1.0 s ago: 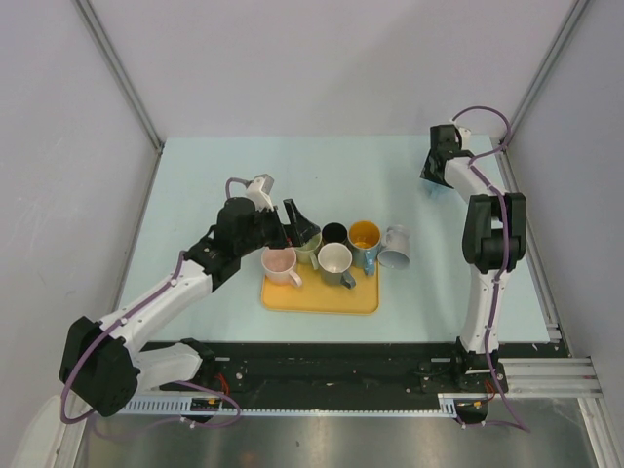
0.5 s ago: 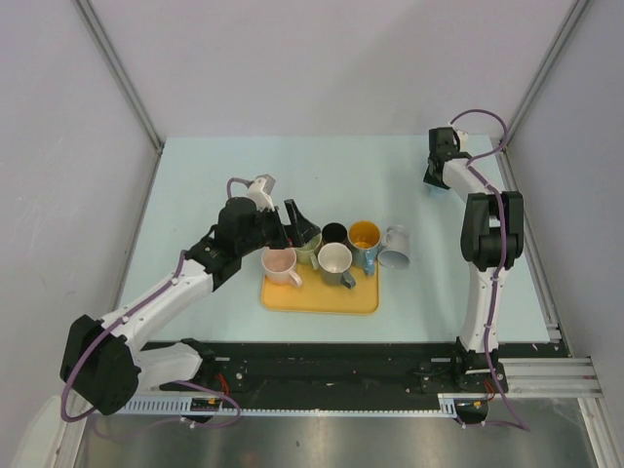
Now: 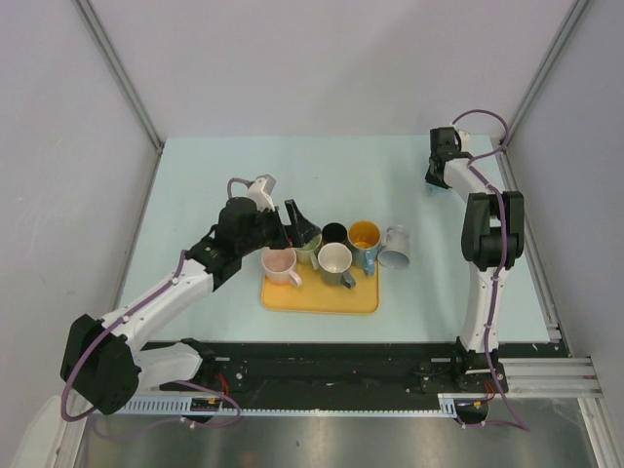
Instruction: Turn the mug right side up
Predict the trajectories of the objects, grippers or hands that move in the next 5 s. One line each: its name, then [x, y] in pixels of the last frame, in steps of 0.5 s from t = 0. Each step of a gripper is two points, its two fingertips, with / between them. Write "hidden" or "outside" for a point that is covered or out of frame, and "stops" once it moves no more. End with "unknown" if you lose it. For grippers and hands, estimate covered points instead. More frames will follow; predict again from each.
light blue mug: [438, 183] hidden [419, 162] [380, 170] [348, 189] [343, 182] [343, 178] [341, 177] [341, 184] [341, 192] [333, 197]
robot's left gripper: [294, 231]/[319, 230] [294, 231]/[319, 229] [313, 222]/[329, 220] [340, 228]/[341, 231] [349, 223]/[353, 229] [352, 220]/[353, 226] [351, 217]/[350, 219] [351, 213]/[349, 216] [350, 216]/[349, 217] [349, 226]/[349, 227] [343, 227]/[342, 228]
robot's right gripper: [439, 183]/[442, 184] [445, 180]/[449, 181] [413, 173]/[416, 175] [379, 188]/[381, 189] [351, 209]/[353, 209] [344, 205]/[346, 205] [342, 202]/[343, 202] [338, 201]/[340, 201] [338, 204]/[340, 204] [340, 216]/[342, 215] [341, 219]/[346, 216]

